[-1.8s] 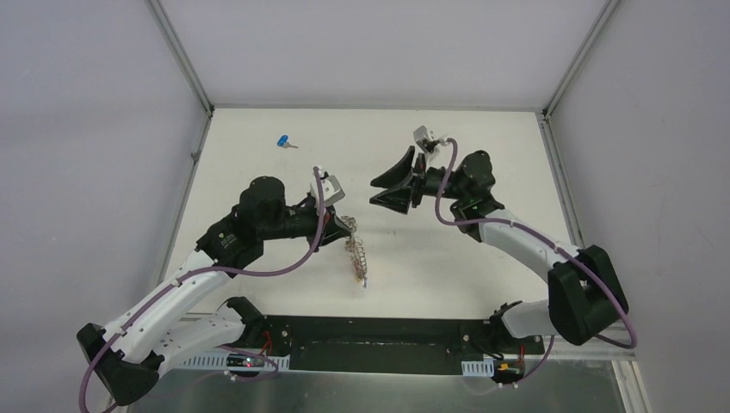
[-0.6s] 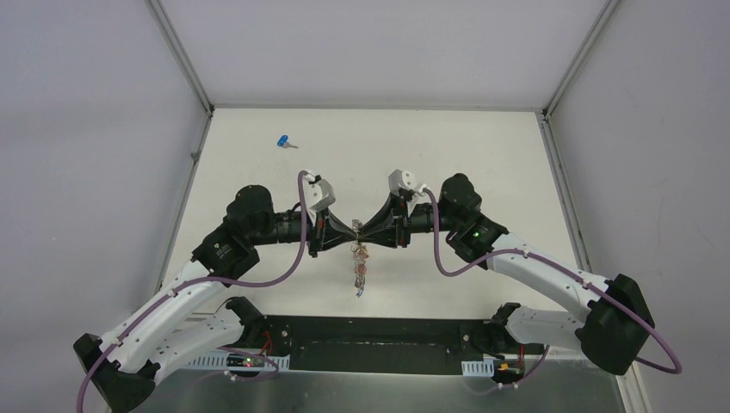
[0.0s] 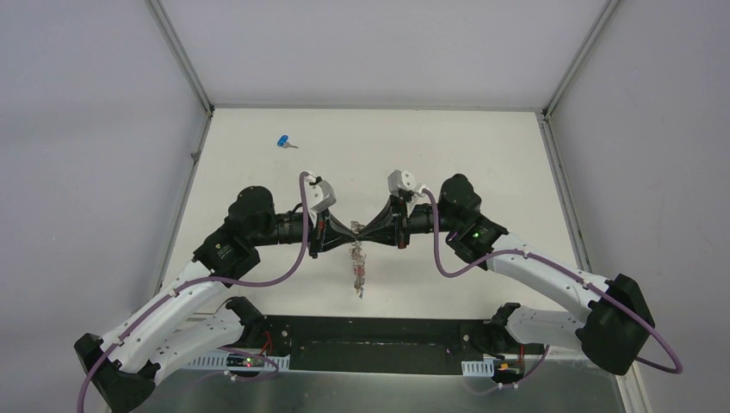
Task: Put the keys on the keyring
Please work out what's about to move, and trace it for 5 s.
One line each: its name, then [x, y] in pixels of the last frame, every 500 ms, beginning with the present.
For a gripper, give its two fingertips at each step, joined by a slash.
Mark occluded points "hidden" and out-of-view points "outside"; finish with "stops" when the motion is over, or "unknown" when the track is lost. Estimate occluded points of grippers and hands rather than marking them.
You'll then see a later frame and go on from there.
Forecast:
large metal keyring with tagged keys: [358, 258] [365, 252] [368, 256] [370, 259] [371, 261] [377, 253] [386, 254] [383, 258] [381, 262] stops
key with blue tag: [285, 141] [285, 141] [285, 141] [285, 142] [285, 143] [286, 169] [311, 225] [323, 252] stops
robot's left gripper: [358, 235]/[358, 236] [343, 198]/[363, 209] [303, 153]/[327, 145] [275, 139]/[300, 134] [277, 139]/[288, 137] [285, 164]/[290, 164] [336, 243]/[340, 243] [338, 205]/[350, 211] [358, 217]/[361, 231] [373, 227]/[373, 241] [379, 237]/[378, 244]
robot's right gripper: [356, 236]/[356, 236] [371, 231]/[371, 231] [377, 234]/[377, 234] [378, 237]/[378, 237] [379, 239]/[379, 239] [383, 233]/[383, 233] [391, 233]/[391, 233] [388, 240]/[388, 240] [383, 242]/[383, 242] stops

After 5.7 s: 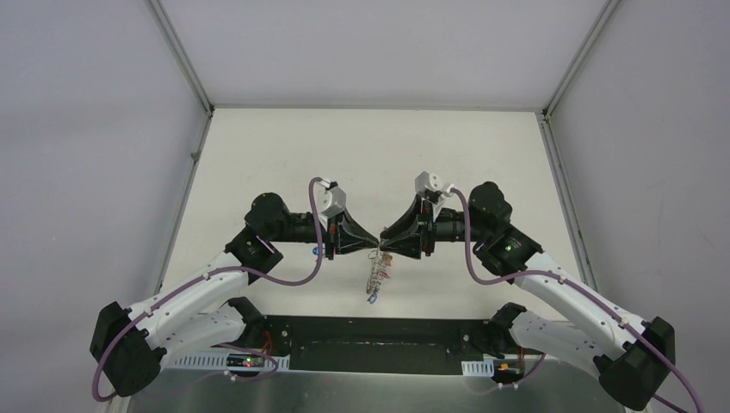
large metal keyring with tagged keys: [378, 269] [345, 261] [290, 246] [271, 252] [272, 254] [274, 256] [279, 257] [320, 259] [354, 260] [362, 263] [364, 267]
key with blue tag: [323, 252] [323, 252] [323, 252] [323, 252] [322, 252] [321, 252] [330, 247] [372, 229] [393, 237] [379, 256] [371, 256]
robot's left gripper: [379, 242]/[379, 242] [342, 240]/[342, 241] [270, 219]/[271, 219] [257, 229]/[257, 229] [258, 232]/[259, 232] [260, 233]/[260, 233] [264, 234]/[264, 234] [316, 238]/[317, 238] [352, 239]/[352, 239] [362, 244]/[362, 245] [365, 247]/[365, 247]
robot's right gripper: [379, 246]/[380, 236] [362, 223]/[377, 203] [344, 223]/[356, 221] [332, 263]/[339, 265] [326, 254]/[330, 256] [326, 250]/[328, 250] [337, 250]/[337, 250] [381, 211]/[381, 211] [397, 228]/[397, 228] [376, 254]/[376, 254] [366, 251]/[366, 251]

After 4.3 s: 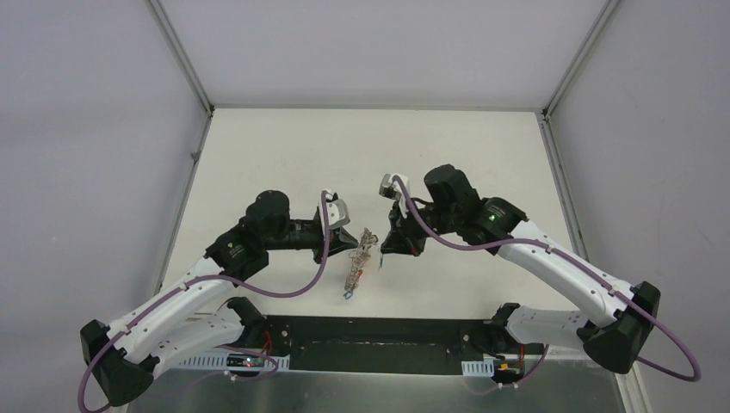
key with blue tag: [382, 257] [372, 256] [370, 258] [370, 257] [369, 255] [368, 254] [367, 253] [367, 253] [367, 256] stops
robot's right gripper: [382, 249]/[382, 249] [369, 253]/[369, 253] [365, 249]/[365, 249] [370, 247]/[370, 247] [369, 246]/[369, 246] [365, 244]/[365, 244] [367, 242]/[367, 242] [368, 245]/[368, 245] [367, 249]/[369, 246] [376, 247]/[384, 227] [368, 253]/[370, 238]

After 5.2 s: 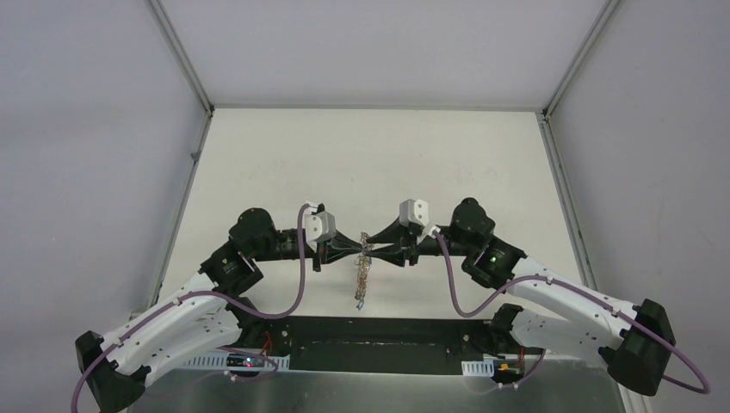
large metal keyring with tagged keys: [363, 268] [364, 268] [372, 271] [380, 279] [384, 279] [383, 281] [381, 278] [376, 270] stops
key with blue tag: [368, 260] [367, 260] [380, 263] [390, 270] [394, 273] [394, 273] [392, 270] [384, 263] stops
robot's left gripper: [363, 247]/[363, 247] [363, 247]/[363, 247] [357, 237]/[360, 257] [365, 241]/[367, 258] [380, 253]/[380, 262] [387, 260]/[387, 261] [385, 260]/[385, 261] [376, 249]/[376, 249] stops
robot's right gripper: [365, 252]/[366, 241] [364, 249]/[364, 249] [373, 254]/[373, 254] [387, 261]/[387, 261] [389, 262]/[389, 262] [388, 262]/[388, 262] [387, 261]/[390, 244] [388, 257]/[390, 238] [380, 251]/[380, 240] [375, 248]/[375, 239] [376, 246]/[376, 246]

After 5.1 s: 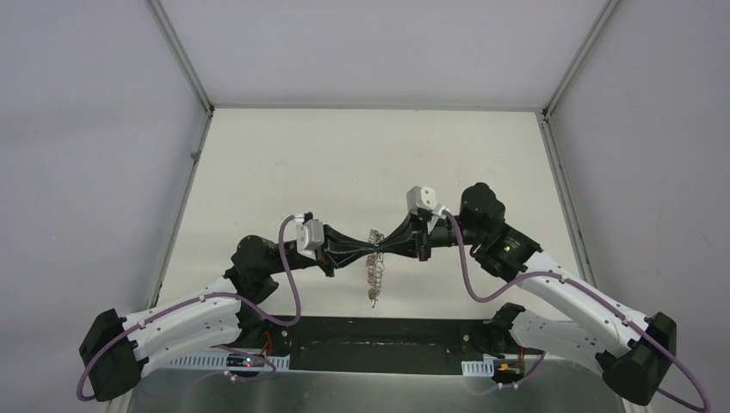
large metal keyring with tagged keys: [375, 267] [382, 274] [386, 276] [389, 278] [392, 279] [386, 276] [383, 274] stops
key with blue tag: [381, 258] [390, 266] [394, 268] [397, 269] [400, 269] [392, 266] [389, 261] stops
robot's left gripper: [374, 246]/[374, 247] [363, 234]/[367, 252] [377, 248]/[378, 265] [393, 251]/[393, 259] [396, 258]/[396, 258] [387, 259]/[387, 260] [381, 253]/[381, 254] stops
robot's right gripper: [376, 246]/[376, 246] [384, 254]/[384, 254] [394, 255]/[394, 255] [394, 257]/[394, 257] [396, 258]/[396, 258] [393, 257]/[397, 238] [392, 251]/[392, 238] [391, 255]/[389, 246] [389, 251]/[389, 251] [390, 255]/[390, 255] [395, 260]/[392, 244]

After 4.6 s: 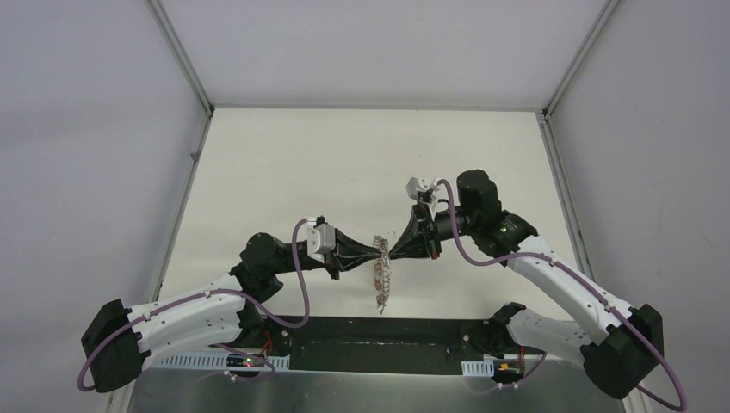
large metal keyring with tagged keys: [382, 272] [382, 271] [382, 270] [382, 270] [388, 270] [394, 277] [397, 285] [394, 282] [383, 274] stops
key with blue tag: [387, 262] [387, 262] [387, 262] [387, 262] [394, 262] [402, 268] [404, 274] [399, 272] [389, 266] stops
robot's left gripper: [381, 252]/[381, 252] [381, 251]/[381, 252] [381, 251]/[381, 252] [381, 251]/[381, 252] [376, 245]/[377, 257] [388, 252]/[389, 262] [399, 264]/[399, 268] [397, 263]/[397, 264] [381, 257]/[382, 258] stops
robot's right gripper: [389, 255]/[389, 255] [394, 255]/[392, 242] [384, 252]/[382, 244] [383, 250]/[383, 250] [388, 252]/[388, 252] [398, 258]/[398, 258] [400, 266]/[400, 266] [398, 266]/[399, 256] [395, 256]/[395, 239] [391, 255]/[389, 247] [386, 254]/[386, 253]

